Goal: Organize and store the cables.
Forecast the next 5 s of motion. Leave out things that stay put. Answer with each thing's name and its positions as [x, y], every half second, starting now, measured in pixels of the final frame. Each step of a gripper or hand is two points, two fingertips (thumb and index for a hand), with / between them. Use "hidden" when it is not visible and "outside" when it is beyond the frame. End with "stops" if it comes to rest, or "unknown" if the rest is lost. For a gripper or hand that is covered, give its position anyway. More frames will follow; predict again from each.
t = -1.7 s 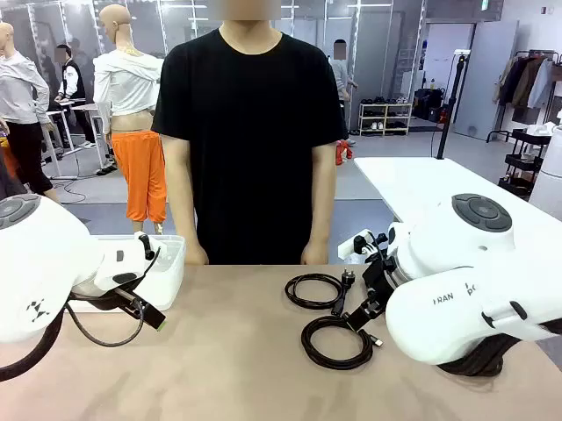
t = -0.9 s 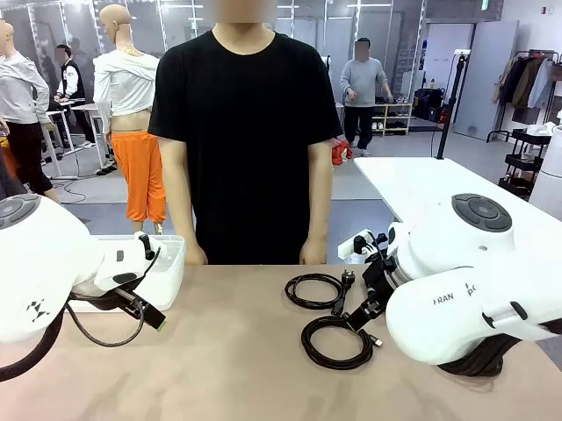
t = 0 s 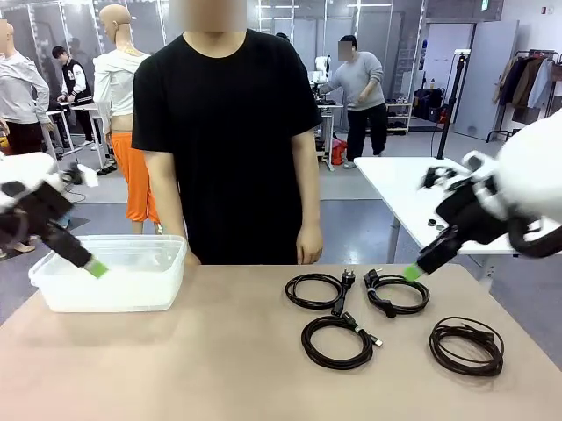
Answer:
coiled black power cable: [318, 292] [316, 291] [312, 285] [304, 250] [305, 208] [318, 185] [349, 165] [384, 159] [379, 172] hidden hidden
hand on the left: [199, 267]/[191, 278] [207, 265]/[200, 277] [218, 264]/[212, 275] [258, 246]/[257, 260] [310, 206]/[318, 224] [333, 180]/[342, 194] [368, 150]/[378, 156] [406, 145]/[412, 151] [403, 164]/[411, 172] [412, 175]/[419, 185] [415, 152]/[421, 161]
hand on the right: [299, 261]/[306, 265] [314, 273]/[327, 279] [323, 279]/[340, 286] [319, 245]/[330, 255] [318, 201]/[327, 212] [323, 175]/[333, 184] [360, 143]/[369, 151] [405, 137]/[409, 145] [413, 168]/[422, 176] [425, 203]/[432, 212] [422, 167]/[429, 175]
robot's left gripper: [104, 276]/[89, 259] [26, 269]/[24, 253] outside outside stops
robot's right gripper: [423, 259]/[405, 278] [499, 247]/[488, 263] outside outside outside outside [547, 259]/[527, 269] [434, 239]/[403, 242] [413, 253]/[379, 253] [393, 278]/[360, 279] [393, 293]/[359, 294]

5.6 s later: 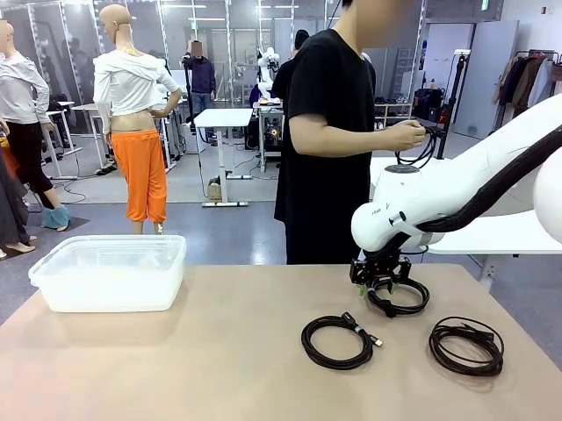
coiled black power cable: [418, 146] [395, 147] [372, 148] [351, 150] [356, 150] [372, 144] [376, 143] [377, 144] [375, 143] stops
coiled black power cable: [397, 294] [399, 294] [401, 295] [402, 295] [398, 272] [346, 270] [298, 300] [254, 337] [252, 337] stops
small dark cable strap: hidden hidden hidden [356, 131] [362, 131] [378, 126] [381, 125] [382, 125] hidden hidden [385, 120]
hand on the left: [420, 125]/[425, 132] [396, 129]/[401, 137] [372, 133]/[378, 141] [351, 136]/[357, 145] [354, 135]/[361, 144] [348, 136]/[355, 145] [360, 133]/[366, 141] [378, 128]/[382, 135] [377, 123]/[381, 130] [377, 117]/[381, 126] [380, 116]/[383, 125]
hand on the right: [419, 125]/[426, 132] [397, 123]/[404, 130] [374, 122]/[383, 128] [353, 122]/[363, 128] [358, 124]/[367, 129] [371, 124]/[382, 123] [378, 123]/[388, 122] [384, 122]/[392, 124] [381, 120]/[389, 122] stops
robot's right gripper: [381, 295]/[368, 295] [378, 295]/[372, 295] [381, 295]/[374, 295] [381, 296]/[375, 296] [378, 266]/[372, 266] [322, 262]/[315, 263] [253, 307]/[246, 309] [231, 338]/[218, 343] [240, 314]/[208, 321] [295, 272]/[267, 278] [381, 274]/[364, 284]

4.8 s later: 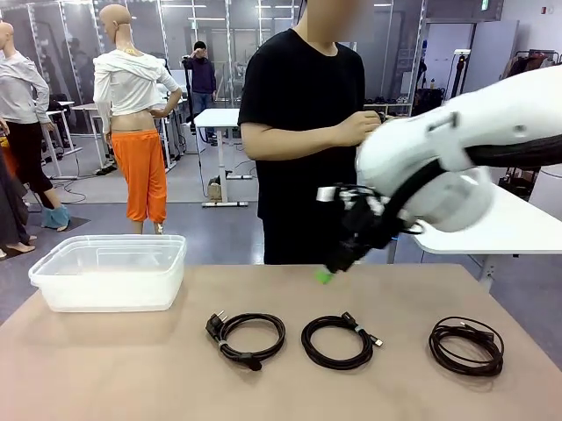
coiled black power cable: [372, 141] [373, 144] [376, 144] [376, 145] [376, 146] [375, 148] [374, 150] [373, 152] [368, 152] [357, 148] [333, 155]
small dark cable strap: hidden [385, 120] hidden hidden hidden hidden hidden hidden hidden [359, 132] [339, 145]
hand on the left: [377, 114]/[380, 123] [382, 117]/[384, 126] [384, 119]/[386, 128] [386, 122]/[388, 131] [387, 125]/[389, 135] [387, 128]/[390, 139] [387, 125]/[391, 136] [385, 123]/[388, 134] [380, 129]/[382, 139] [365, 128]/[366, 139] [338, 141]/[339, 152]
hand on the right: [377, 117]/[385, 120] [383, 116]/[386, 121] [384, 115]/[387, 118] [384, 115]/[388, 121] [386, 119]/[391, 127] [387, 123]/[393, 133] [388, 124]/[393, 134] [386, 125]/[391, 134] [378, 125]/[384, 131] [365, 123]/[370, 131] [341, 134]/[343, 143]
robot's left gripper: outside outside outside outside [85, 268]/[62, 263] [181, 283]/[149, 270] [235, 306]/[202, 289] [235, 302]/[203, 287] [227, 310]/[189, 297] [245, 314]/[198, 319] [247, 328]/[206, 346]
robot's right gripper: [345, 271]/[324, 280] [432, 290]/[420, 297] [521, 305]/[508, 308] [560, 296]/[546, 301] stops

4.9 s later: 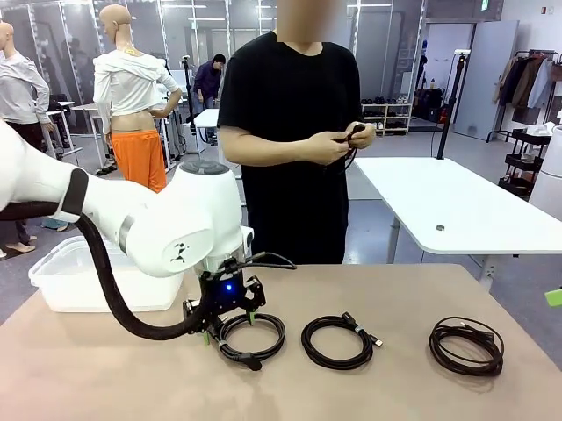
coiled black power cable: [342, 151] [311, 175] [317, 206] [353, 244] [388, 282] [394, 296] stops
coiled black power cable: [249, 339] [249, 339] [248, 338] [247, 335] [246, 333] [199, 321] [178, 317] [174, 314] [152, 292] [127, 264] [112, 253]
small dark cable strap: [349, 139] [315, 173] [321, 213] [358, 254] [396, 295] [404, 310] stops
hand on the left: [347, 135]/[349, 146] [311, 164]/[311, 175] [295, 191]/[294, 202] [288, 218]/[286, 228] [281, 245]/[278, 254] [279, 249]/[275, 257] [272, 258]/[268, 266] [264, 264]/[258, 275] [261, 260]/[255, 270] [258, 253]/[254, 262] [259, 246]/[256, 254]
hand on the right: [350, 127]/[352, 136] [318, 165]/[314, 176] [320, 201]/[310, 213] [347, 233]/[337, 239] [375, 265]/[364, 265] [389, 280]/[380, 271] [379, 253]/[369, 245] [363, 240]/[359, 242] [395, 259]/[397, 263] [441, 286]/[447, 290] [475, 309]/[489, 312]
robot's left gripper: [249, 323]/[208, 340] [239, 334]/[201, 352] [226, 344]/[218, 348] [225, 346]/[224, 347] [226, 340]/[219, 344] [169, 314]/[160, 315] [153, 307]/[144, 307] [150, 308]/[141, 308] [88, 251]/[81, 249] [84, 229]/[77, 227] [98, 236]/[93, 235]

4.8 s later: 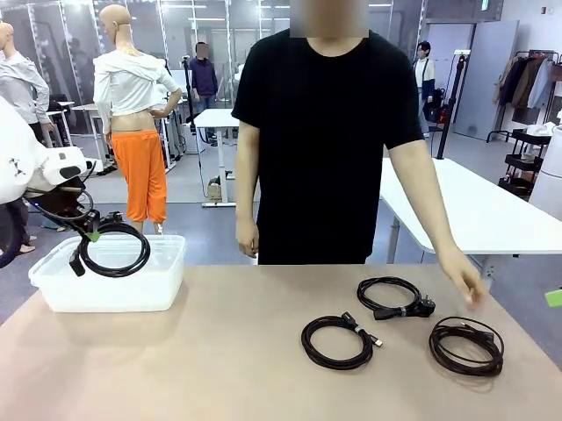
coiled black power cable: [112, 247] [112, 262] [111, 275] stops
thin coiled black cable: [466, 347] [473, 337] [469, 328] [481, 302] [429, 246] [308, 180] [264, 161] [266, 150] [277, 145] [282, 149] [293, 152]
hand on the left: [256, 248]/[254, 257] [264, 242]/[260, 250] [270, 240]/[266, 248] [251, 241]/[248, 249] [240, 244]/[239, 251] [252, 209]/[255, 222] [259, 151]/[263, 168] [260, 144]/[263, 154] [273, 137]/[277, 146] [284, 144]/[283, 152] [290, 144]/[291, 151]
hand on the right: [468, 302]/[478, 306] [487, 320]/[506, 321] [484, 331]/[513, 328] [484, 302]/[506, 297] [433, 244]/[441, 246] [319, 180]/[318, 192] [270, 156]/[269, 168] [270, 139]/[267, 152] [282, 138]/[280, 146] [286, 142]/[285, 152] [296, 147]/[293, 155]
robot's left gripper: [94, 237]/[88, 236] [104, 241]/[95, 239] [107, 241]/[85, 237] [106, 243]/[78, 239] [105, 245]/[75, 241] [106, 245]/[76, 241] [107, 243]/[79, 237] [71, 235]/[56, 224] [3, 285]/[1, 264] outside/[11, 288] outside/[7, 290]

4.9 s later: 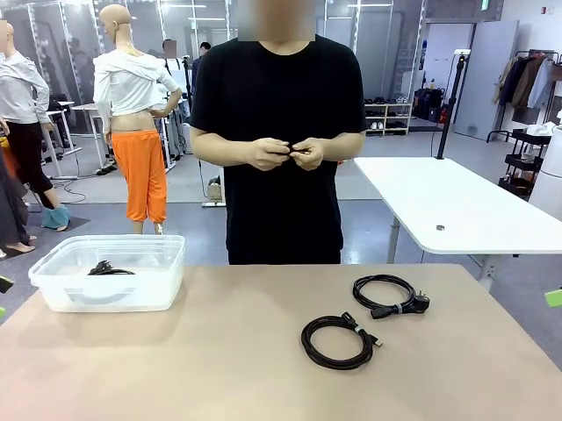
coiled black power cable: [389, 296] [389, 296] [389, 296] [389, 296] [389, 296] [389, 296] [389, 296] [389, 296] [388, 296] [390, 295] [386, 279]
thin coiled black cable: [292, 152] [301, 155] [310, 158] [320, 160] [335, 161] [337, 162] [332, 155] [319, 151] [304, 147] [291, 145] [284, 146]
small gray cable strap: [440, 227] hidden hidden hidden hidden hidden [385, 149] [342, 143] [305, 133] [290, 127] [281, 127]
hand on the left: [288, 144]/[289, 151] [299, 147]/[300, 153] [310, 150]/[311, 156] [321, 153]/[322, 159] [346, 153]/[348, 159] [347, 154]/[349, 160] [338, 146]/[340, 152] [319, 140]/[318, 147] [302, 134]/[298, 144] [286, 130]/[283, 140] [278, 129]/[276, 140]
hand on the right: [293, 146]/[291, 154] [306, 149]/[302, 158] [318, 151]/[313, 161] [330, 153]/[324, 164] [424, 204]/[435, 212] [434, 222]/[443, 225] [398, 172]/[409, 178] [339, 140]/[342, 152] [303, 132]/[299, 146] [290, 127]/[284, 138] [283, 127]/[277, 136]
robot's right gripper: [560, 294]/[547, 299] [560, 294]/[545, 298] [475, 260]/[464, 271] [418, 271]/[416, 288] [415, 277]/[413, 295] [411, 285]/[416, 306] [400, 291]/[411, 314] [395, 293]/[405, 312] [394, 303]/[400, 316] [396, 308]/[398, 312] [394, 278]/[396, 282]

